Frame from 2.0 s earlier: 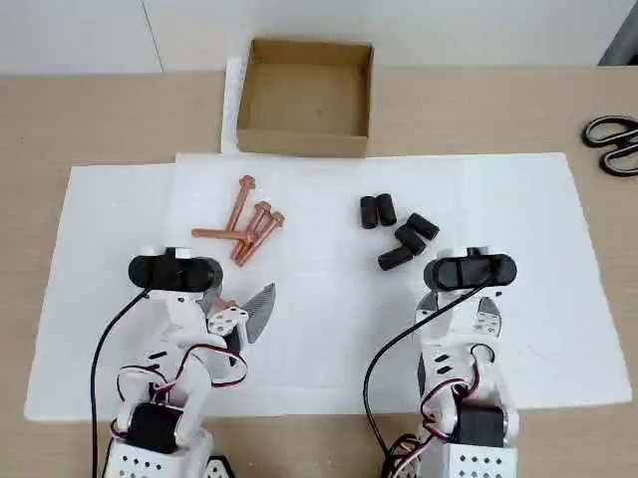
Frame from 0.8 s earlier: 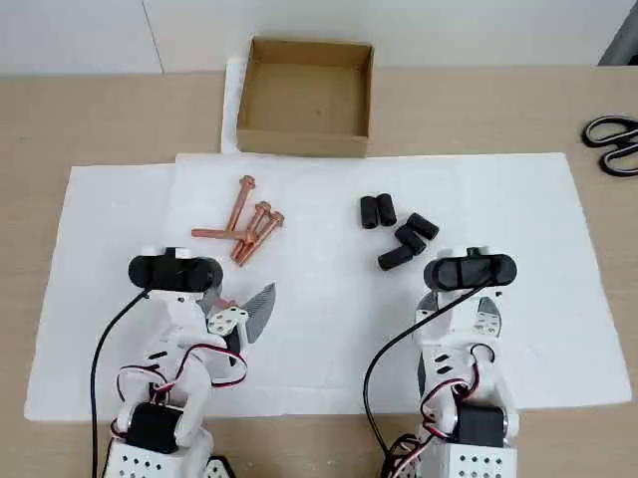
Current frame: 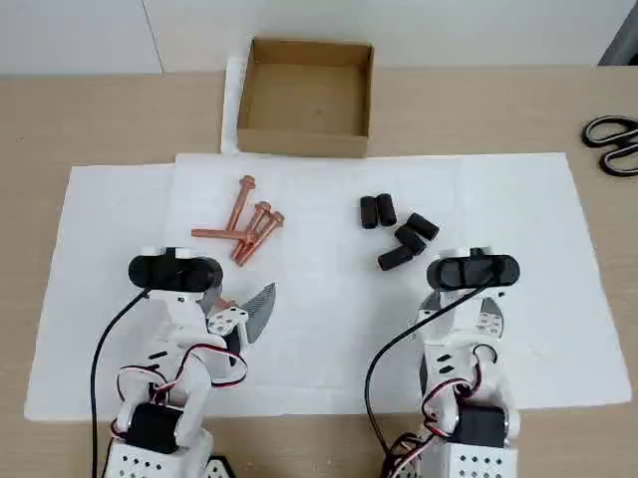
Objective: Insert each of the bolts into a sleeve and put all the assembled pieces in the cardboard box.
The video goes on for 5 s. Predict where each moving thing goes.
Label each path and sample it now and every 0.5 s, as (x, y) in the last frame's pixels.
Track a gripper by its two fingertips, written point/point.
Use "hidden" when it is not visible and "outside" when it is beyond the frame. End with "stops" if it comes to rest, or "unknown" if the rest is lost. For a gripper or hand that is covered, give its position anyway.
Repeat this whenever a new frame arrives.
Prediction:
left gripper: (219, 276)/(274, 283) (224, 278)/(278, 285) (193, 277)/(247, 280) (161, 277)/(216, 275) (133, 256)/(187, 249) (140, 254)/(191, 247) (146, 261)/(197, 256) (154, 266)/(205, 266) (168, 268)/(221, 264) stops
right gripper: (439, 286)/(484, 284) (469, 279)/(534, 276) (465, 255)/(529, 252) (461, 231)/(523, 229) (424, 256)/(477, 246) (381, 249)/(431, 232) (357, 237)/(407, 218) (379, 233)/(427, 213) (424, 229)/(466, 207) (415, 233)/(451, 209) (409, 242)/(433, 212)

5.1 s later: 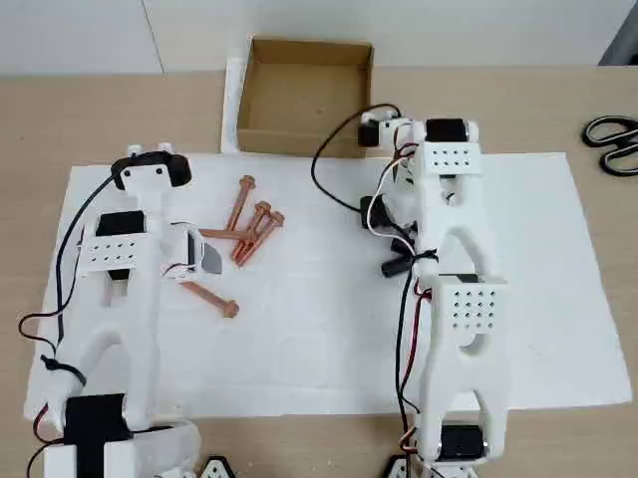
copper bolt: (209, 297) (209, 297) (209, 297) (209, 297) (209, 297) (209, 296) (210, 293) (209, 284) (203, 269) (197, 260) (194, 257)
black sleeve: (421, 228) (433, 227) (438, 228) (447, 223) (452, 228) (453, 230) (453, 230) (452, 230) (436, 233) (396, 232) (393, 219)
black sleeve: (406, 247) (404, 262) stops
black sleeve: (398, 266) (413, 300) stops
left gripper: (168, 267)/(221, 262) (168, 267)/(221, 262) (168, 267)/(221, 262) (166, 256)/(215, 269) (185, 262)/(197, 304) (201, 269)/(200, 312) (211, 285)/(208, 310) (209, 278)/(210, 294) (198, 264)/(210, 273) (192, 252)/(206, 256) (188, 248)/(203, 249)
right gripper: (409, 244)/(429, 213) (430, 239)/(438, 216) (439, 239)/(437, 217) (449, 234)/(444, 212) (454, 239)/(449, 217) (455, 241)/(450, 219) (455, 241)/(450, 219) (454, 241)/(449, 219) (438, 244)/(433, 223) (397, 242)/(395, 221) (387, 227)/(397, 210)

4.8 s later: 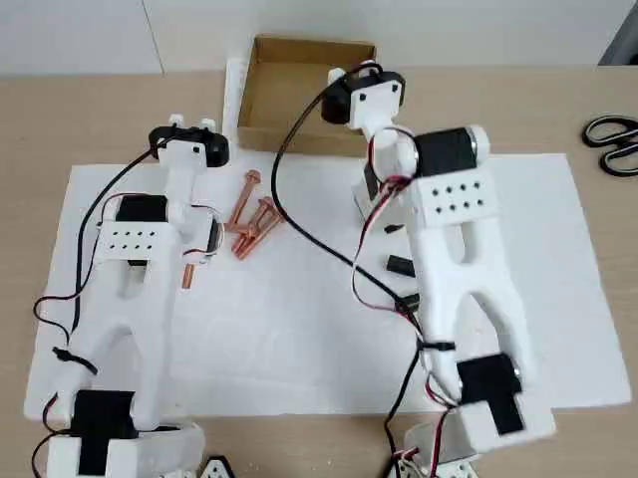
copper bolt: (192, 257) (197, 257) (207, 234) (202, 187) (246, 181) (283, 199) (295, 210) (302, 218) (304, 222) (304, 221) (304, 217)
black sleeve: (393, 219) hidden hidden (359, 229) (326, 259) (319, 270) stops
left gripper: (186, 249)/(201, 251) (189, 247)/(204, 246) (199, 221)/(214, 220) (192, 168)/(207, 166) (239, 164)/(254, 164) (276, 183)/(292, 183) (289, 194)/(305, 194) (297, 202)/(312, 203) (298, 206)/(314, 207) (298, 206)/(314, 207) (298, 201)/(314, 203)
right gripper: (391, 229)/(396, 208) (381, 225)/(399, 213) (382, 224)/(401, 215) (345, 225)/(367, 217) (313, 256)/(335, 246) (304, 261)/(328, 255) stops

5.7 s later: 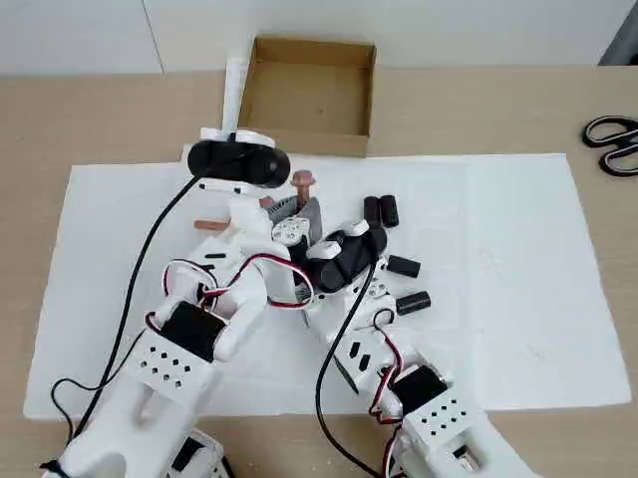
copper bolt: (304, 211) (297, 197) (295, 195) (293, 193) (297, 197) (301, 197) (305, 201) (309, 207) (311, 212) (312, 220) (310, 231)
black sleeve: (318, 272) (318, 272) (320, 267) (324, 254) stops
left gripper: (298, 195)/(314, 197) (290, 179)/(306, 181) (288, 177)/(304, 177) (285, 175)/(302, 175) (289, 181)/(305, 182) (293, 181)/(311, 183) (297, 185)/(315, 187) (301, 191)/(319, 192) (303, 196)/(321, 198) (304, 206)/(322, 208) (301, 217)/(319, 218)
right gripper: (304, 263)/(328, 257) (304, 263)/(328, 257) (305, 260)/(329, 253) (309, 250)/(333, 240) (308, 254)/(329, 237) stops

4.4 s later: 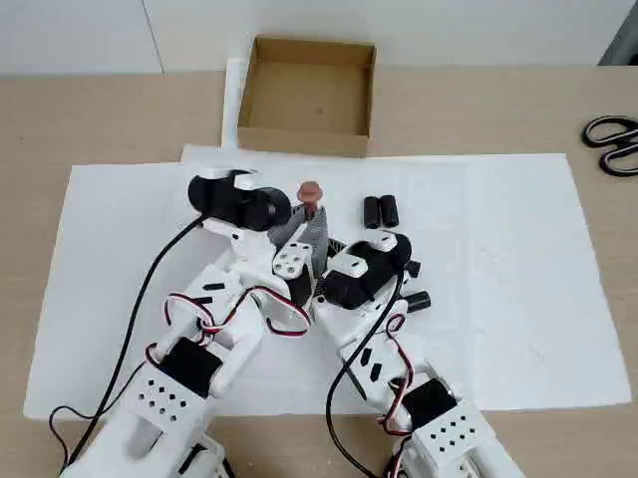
copper bolt: (312, 218) (311, 229) (310, 233) (311, 233) (314, 234) (316, 234) (316, 244) (319, 250) (328, 249) (336, 248) (349, 126)
black sleeve: (321, 253) (320, 253) (319, 253) (319, 253) (320, 252) (320, 252) (319, 254) (321, 254) (328, 253) (336, 252) (351, 129)
left gripper: (304, 204)/(322, 206) (302, 215)/(320, 216) (302, 220)/(320, 221) (303, 221)/(322, 222) (306, 222)/(324, 223) (308, 223)/(327, 224) (304, 224)/(328, 227) (266, 222)/(298, 224) (178, 215)/(221, 212) (90, 207)/(144, 200) (108, 235)/(145, 233)
right gripper: (308, 257)/(329, 239) (307, 257)/(327, 238) (306, 257)/(326, 238) (307, 256)/(327, 238) (307, 256)/(328, 239) (308, 255)/(330, 239) (308, 256)/(330, 240) (310, 254)/(332, 240) (316, 248)/(339, 238) (321, 242)/(345, 235) (338, 123)/(360, 116)

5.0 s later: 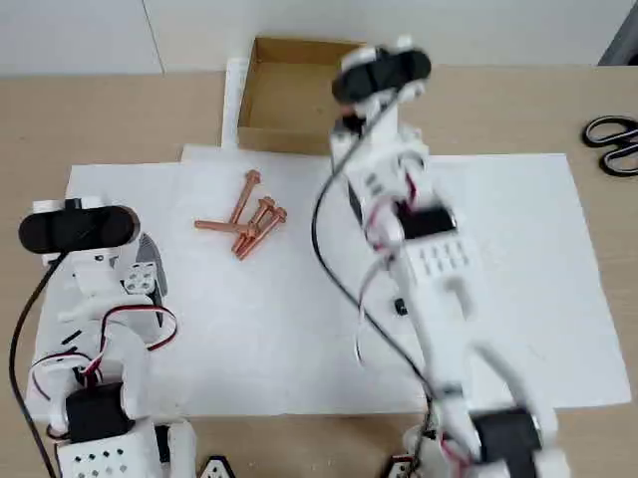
copper bolt: (349, 126) (342, 69) (337, 93) (351, 108) (359, 113) stops
black sleeve: (351, 129) (342, 72) (337, 96) (351, 111) (359, 116) stops
left gripper: (108, 235)/(145, 233) (113, 239)/(146, 236) (117, 242)/(149, 240) (117, 242)/(149, 240) (117, 242)/(149, 240) (117, 242)/(149, 241) (118, 244)/(150, 243) (119, 246)/(150, 244) (119, 247)/(150, 246) (123, 252)/(152, 251) (125, 255)/(154, 254)
right gripper: (338, 123)/(360, 116) (330, 67)/(352, 62) (325, 93)/(347, 88) (323, 98)/(363, 89) (328, 62)/(371, 54) (377, 54)/(433, 46) (410, 118)/(465, 104) (404, 186)/(448, 166) (398, 254)/(431, 227) (395, 281)/(419, 248) (395, 281)/(411, 247)

